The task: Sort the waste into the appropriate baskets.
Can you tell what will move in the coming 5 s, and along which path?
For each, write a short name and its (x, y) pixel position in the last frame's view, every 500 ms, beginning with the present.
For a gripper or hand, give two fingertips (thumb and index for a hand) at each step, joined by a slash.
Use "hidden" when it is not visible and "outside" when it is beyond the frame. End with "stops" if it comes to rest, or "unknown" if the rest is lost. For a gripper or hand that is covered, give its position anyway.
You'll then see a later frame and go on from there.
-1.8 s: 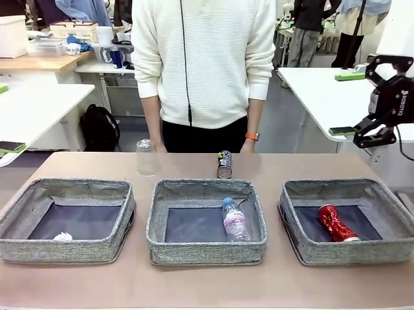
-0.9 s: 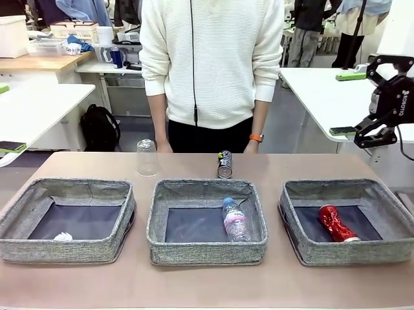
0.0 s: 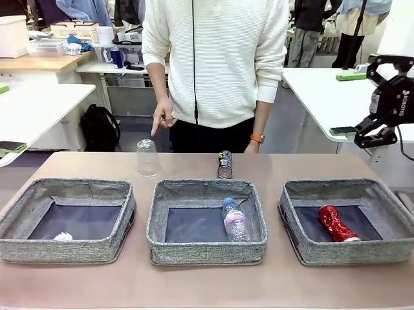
robot's left gripper: (7, 94)/(24, 146) (7, 94)/(24, 146) (50, 101)/(54, 135) (90, 92)/(88, 103) (92, 95)/(91, 105) (106, 122)/(104, 113) (119, 135)/(115, 125) (120, 157)/(121, 145) (123, 165)/(127, 152) (137, 166)/(140, 154) (148, 162)/(149, 151)

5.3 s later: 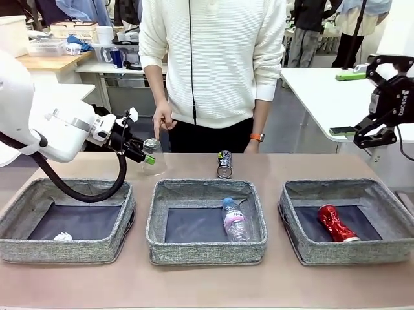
clear plastic cup: (154, 157) (154, 158) (156, 159) (155, 159) (133, 147) (97, 139) (89, 138) (96, 130) (138, 115) (170, 119) (197, 101)
hand on the left: (169, 127)/(157, 141) (169, 128)/(158, 141) (169, 128)/(158, 141) (168, 128)/(157, 141) (166, 135)/(167, 144) (156, 152)/(153, 160) (151, 156)/(146, 164) (149, 156)/(144, 164) (158, 156)/(153, 164) (170, 157)/(165, 165) (175, 157)/(170, 165)
hand on the right: (245, 157)/(248, 165) (245, 157)/(248, 165) (244, 157)/(248, 165) (243, 157)/(247, 165) (239, 156)/(243, 165) (231, 155)/(235, 163) (228, 154)/(231, 163) (229, 154)/(233, 162) (233, 154)/(237, 163) (243, 156)/(247, 164) (246, 156)/(250, 165)
robot's left gripper: (153, 162)/(153, 151) (156, 163)/(156, 152) (159, 162)/(160, 156) (159, 161)/(160, 157) (142, 155)/(143, 152) (99, 139)/(97, 138) (96, 141)/(95, 140) (105, 132)/(105, 133) (155, 115)/(153, 120) (186, 116)/(175, 119) (213, 97)/(196, 100)

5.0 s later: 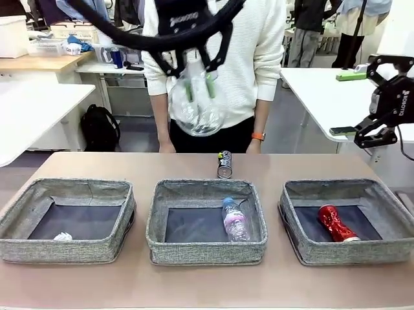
clear plastic cup: (197, 101) (223, 61) (219, 57) (220, 57) (220, 57) (220, 57) (220, 57) (220, 57) (220, 57) (200, 123) (191, 173)
hand on the left: (175, 157)/(170, 165) (175, 157)/(170, 165) (175, 157)/(170, 165) (177, 155)/(171, 164) (178, 154)/(173, 162) (189, 146)/(183, 156) (199, 140)/(191, 153) (199, 144)/(191, 158) (199, 148)/(190, 164) stops
robot's left gripper: (213, 97)/(196, 100) (236, 60)/(218, 66) (233, 57)/(215, 63) (233, 57)/(215, 62) (233, 57)/(215, 62) (233, 57)/(215, 62) (233, 57)/(215, 62) (233, 57)/(215, 62) (233, 58)/(215, 63) (211, 108)/(197, 110) (198, 170)/(187, 172)

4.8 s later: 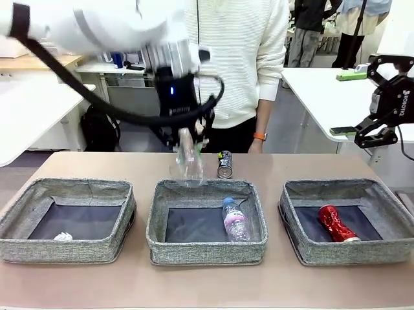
clear plastic cup: (188, 163) (194, 179) (195, 188) (189, 196) (180, 198) (180, 203) stops
hand on the left: (199, 148)/(191, 164) (199, 148)/(190, 164) (198, 148)/(190, 164) (191, 145)/(185, 159) (177, 137)/(175, 148) (158, 156)/(153, 163) (153, 155)/(148, 163) (161, 156)/(155, 164) (169, 156)/(163, 165) stops
hand on the right: (248, 156)/(252, 165) (247, 156)/(251, 165) (247, 156)/(251, 165) (245, 156)/(248, 164) (240, 156)/(244, 164) (229, 155)/(233, 163) (227, 156)/(231, 165) (232, 156)/(236, 164) (238, 155)/(242, 164) (238, 148)/(241, 157) (232, 132)/(233, 142)
robot's left gripper: (199, 153)/(186, 155) (204, 177)/(193, 179) (206, 176)/(185, 179) (211, 173)/(180, 177) (219, 168)/(183, 174) (180, 117)/(158, 137) (107, 73)/(103, 111) (47, 77)/(56, 120) (45, 89)/(54, 131) (41, 85)/(50, 128) (42, 86)/(51, 129)

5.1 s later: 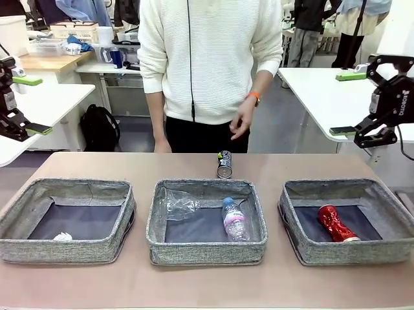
hand on the right: (231, 129)/(232, 139) (221, 120)/(228, 137) (213, 114)/(224, 136) stops
robot's right gripper: (333, 129)/(338, 79) (333, 129)/(338, 79) (333, 130)/(338, 79) (298, 129)/(280, 96) (288, 135)/(258, 121) (281, 137)/(252, 126) (257, 141)/(230, 136) (237, 156)/(212, 152) (239, 163)/(215, 159) (240, 166)/(216, 162) (237, 168)/(219, 165)

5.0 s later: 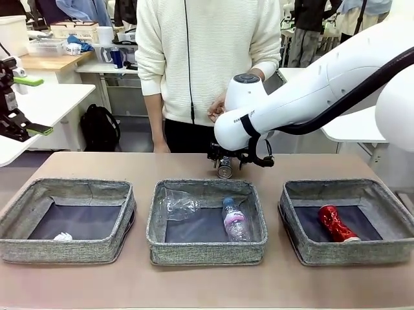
black drink can: (224, 165) (226, 165) (227, 165) (234, 161) (263, 145) (263, 148) (255, 141) (215, 101) (212, 74) (212, 59) (212, 46)
hand on the left: (170, 155)/(164, 164) (170, 155)/(164, 164) (170, 155)/(164, 164) (170, 155)/(164, 164) (167, 155)/(161, 164) (160, 156)/(155, 164) (157, 156)/(151, 165) (157, 156)/(151, 165) outside outside outside
hand on the right: (211, 116)/(222, 138) (211, 116)/(222, 138) (211, 116)/(222, 138) (213, 117)/(222, 136) (224, 130)/(226, 137) (236, 153)/(240, 161) (233, 156)/(237, 164) (234, 155)/(238, 163) outside outside outside
robot's right gripper: (237, 168)/(219, 165) (230, 170)/(224, 169) (233, 169)/(221, 168) (235, 168)/(222, 167) (273, 149)/(256, 148) (268, 156)/(251, 154) (264, 149)/(246, 147) (228, 110)/(204, 109) (224, 84)/(199, 83) (227, 56)/(201, 53) (225, 57)/(199, 55)

